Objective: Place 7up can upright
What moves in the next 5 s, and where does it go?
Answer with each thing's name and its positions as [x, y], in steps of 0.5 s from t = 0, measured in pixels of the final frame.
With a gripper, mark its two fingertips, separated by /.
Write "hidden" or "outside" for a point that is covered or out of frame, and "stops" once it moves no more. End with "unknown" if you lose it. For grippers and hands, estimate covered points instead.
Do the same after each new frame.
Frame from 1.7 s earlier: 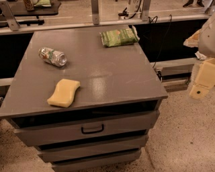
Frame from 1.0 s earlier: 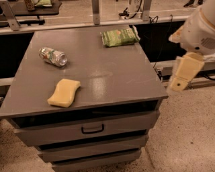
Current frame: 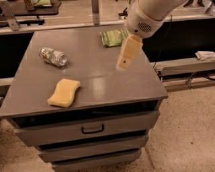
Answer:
silver and green 7up can: [53, 57] [53, 57] [53, 57] [53, 57] [53, 57] [53, 57] [53, 57] [53, 57] [53, 57] [54, 56] [58, 50]
robot gripper: [120, 69]/[126, 29] [100, 61]/[112, 26] [80, 53]/[96, 23] [61, 47]/[80, 21] [51, 48]/[71, 24] [43, 53]/[64, 28] [40, 59]/[61, 35] [38, 63]/[59, 41] [38, 67]/[58, 44] [46, 60]/[56, 47] [50, 51]/[57, 42]

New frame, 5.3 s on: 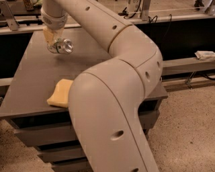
silver and green 7up can: [60, 46] [87, 47] [96, 49] [97, 50] [98, 48] [97, 50] [98, 49] [98, 48] [98, 49] [100, 48] [102, 41]
robot gripper: [51, 45]/[57, 38] [59, 36]/[62, 32] [63, 31]/[64, 29] [65, 32]/[66, 29] [68, 40]/[70, 36] [71, 49]/[86, 31] [76, 56]/[95, 36] [82, 60]/[97, 39] [87, 60]/[96, 42] [90, 55]/[95, 42] [88, 46]/[94, 35]

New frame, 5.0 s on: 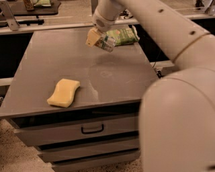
silver and green 7up can: [102, 41] [100, 43] [99, 41] [108, 36] [104, 33] [105, 35] [107, 41] [109, 48] [111, 55] [111, 57] [111, 57]
robot gripper: [88, 46]/[94, 35] [86, 46]/[91, 33] [87, 40]/[92, 31] [98, 33]/[105, 25] [94, 30]/[104, 22] [95, 32]/[105, 24] [99, 37]/[107, 30] [101, 44]/[108, 37] [103, 51]/[109, 43] [104, 55]/[110, 46] [110, 59]/[112, 43]

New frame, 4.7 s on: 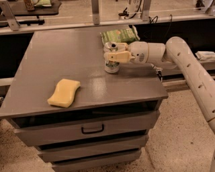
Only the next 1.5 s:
robot gripper: [104, 56]/[110, 46] [113, 61]/[113, 41] [130, 53]/[129, 23] [145, 44]/[143, 7]

